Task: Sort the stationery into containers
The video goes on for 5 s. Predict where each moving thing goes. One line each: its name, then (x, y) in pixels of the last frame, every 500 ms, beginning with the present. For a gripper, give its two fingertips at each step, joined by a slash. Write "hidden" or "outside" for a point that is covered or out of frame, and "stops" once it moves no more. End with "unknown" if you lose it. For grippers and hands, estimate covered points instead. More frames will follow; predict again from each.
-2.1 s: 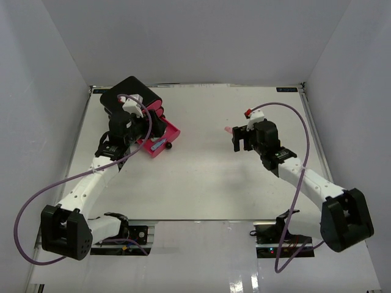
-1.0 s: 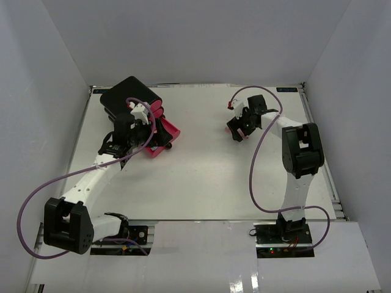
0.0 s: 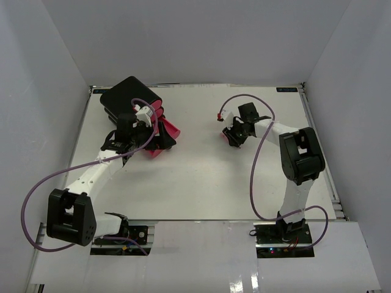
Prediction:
translucent pink pen: (231, 139) (218, 144) (206, 146) (193, 147) (191, 149) stops
robot's left gripper: (161, 142)/(175, 142) (167, 142)/(179, 138) (180, 139)/(190, 136) (185, 139)/(189, 138) (187, 139)/(188, 139) (186, 140)/(187, 139) (187, 132)/(189, 131) (190, 136)/(191, 136) (186, 137)/(187, 137) stops
robot's right gripper: (230, 144)/(232, 140) (211, 154)/(213, 149) (191, 153)/(194, 148) (191, 153)/(194, 147) (190, 157)/(196, 146) (198, 164)/(209, 149) (204, 163)/(216, 150) (199, 154)/(211, 141) (197, 153)/(208, 141) (195, 158)/(205, 145) (193, 155)/(203, 142)

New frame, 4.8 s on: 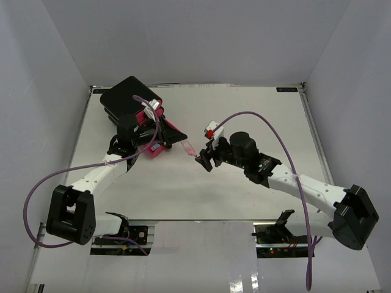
translucent pink pen: (189, 148) (189, 150) (189, 151) (190, 154) (192, 156) (192, 151) (191, 146) stops
robot's right gripper: (195, 158)/(205, 145) (191, 154)/(201, 141) (189, 153)/(199, 139) (187, 150)/(197, 136) (189, 146)/(200, 132) (202, 164)/(212, 152) (197, 168)/(206, 156) (190, 162)/(198, 151) (190, 158)/(196, 150) (191, 154)/(194, 151) (193, 157)/(196, 153)

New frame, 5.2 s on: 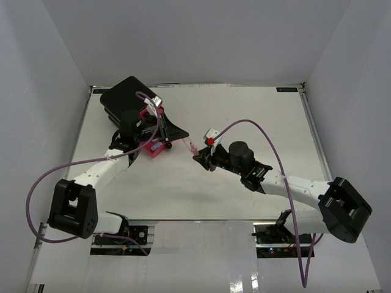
translucent pink pen: (191, 146) (190, 148) (190, 148) (191, 149) (193, 150) (194, 149) (195, 147) (195, 143) (197, 142) (200, 144) (199, 136)
robot's left gripper: (187, 134)/(188, 133) (186, 134)/(187, 134) (187, 134)/(188, 134) (189, 135)/(190, 136) (192, 138)/(193, 139) (193, 139)/(194, 140) (193, 138)/(195, 138) (193, 132)/(194, 132) (197, 135)/(198, 134) (198, 132)/(198, 131) (195, 122)/(195, 122)
robot's right gripper: (193, 156)/(196, 153) (193, 157)/(195, 154) (193, 157)/(195, 154) (193, 159)/(196, 155) (195, 158)/(197, 155) (195, 159)/(198, 155) (197, 156)/(200, 153) (197, 151)/(200, 148) (195, 136)/(203, 128) (207, 134)/(221, 123) (209, 147)/(220, 140)

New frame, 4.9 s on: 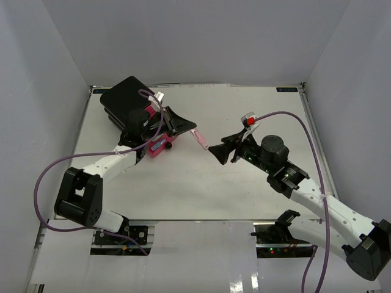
translucent pink pen: (199, 139) (200, 130) (200, 126) stops
robot's left gripper: (195, 125)/(196, 125) (194, 115)/(194, 115) (193, 113)/(194, 112) (193, 112)/(194, 111) (193, 111)/(194, 111) (194, 112)/(194, 112) (194, 113)/(194, 113) (196, 116)/(196, 116) stops
robot's right gripper: (209, 147)/(221, 139) (206, 142)/(215, 136) (207, 138)/(214, 133) (205, 137)/(210, 134) (206, 135)/(209, 133) (206, 135)/(208, 133) (204, 134)/(205, 133) (202, 133)/(204, 132) (201, 133)/(202, 131) (201, 132)/(202, 131) (198, 132)/(199, 131)

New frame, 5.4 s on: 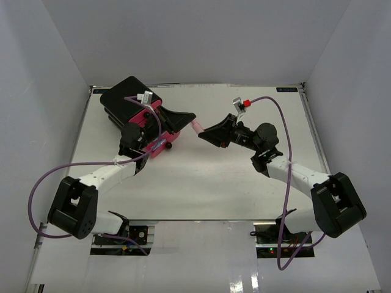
translucent pink pen: (197, 127) (197, 122) (184, 119) (169, 122) (165, 132) (162, 138) (162, 139) (162, 139) (162, 138) (158, 135) (156, 134)
pink drawer with black knob: (156, 136) (156, 136) (156, 136) (156, 136) (156, 136) (156, 136) (156, 136) (156, 136) (155, 135) (152, 132) (148, 129)
pale green pen: hidden (158, 136) (158, 136) (158, 136) hidden (158, 136) (158, 136) (158, 136) (157, 135) (154, 132) (152, 131)
robot's left gripper: (196, 116)/(197, 116) (201, 114)/(202, 115) (188, 106)/(189, 107) (162, 111)/(164, 112) (158, 124)/(162, 125) (156, 122)/(171, 126) (123, 96)/(143, 92) (111, 106)/(128, 97) (110, 107)/(126, 96) (112, 112)/(127, 102) (112, 112)/(128, 102)
robot's right gripper: (198, 133)/(199, 131) (203, 142)/(207, 133) (213, 169)/(223, 158) (217, 175)/(229, 165) (219, 180)/(231, 170) (219, 179)/(231, 169) (201, 157)/(213, 146) (176, 148)/(187, 138) (168, 147)/(175, 140) (166, 149)/(170, 145) (159, 143)/(162, 140)

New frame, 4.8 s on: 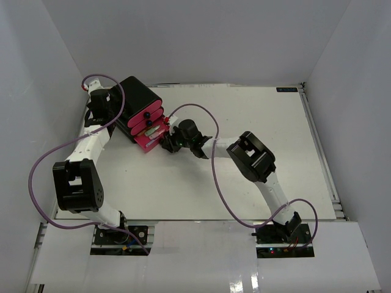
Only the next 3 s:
pink drawer with black knob: (150, 131) (145, 126) (141, 123) stops
robot's left gripper: (112, 112)/(127, 102) (112, 112)/(128, 102) (113, 112)/(128, 102) (112, 113)/(128, 103) (99, 103)/(118, 95) (97, 126)/(121, 124) (97, 146)/(121, 142)
robot's right gripper: (162, 145)/(165, 142) (153, 137)/(156, 135) (150, 135)/(154, 132) (158, 143)/(168, 136) (196, 121)/(213, 111) (272, 133)/(297, 131) (282, 145)/(307, 143)

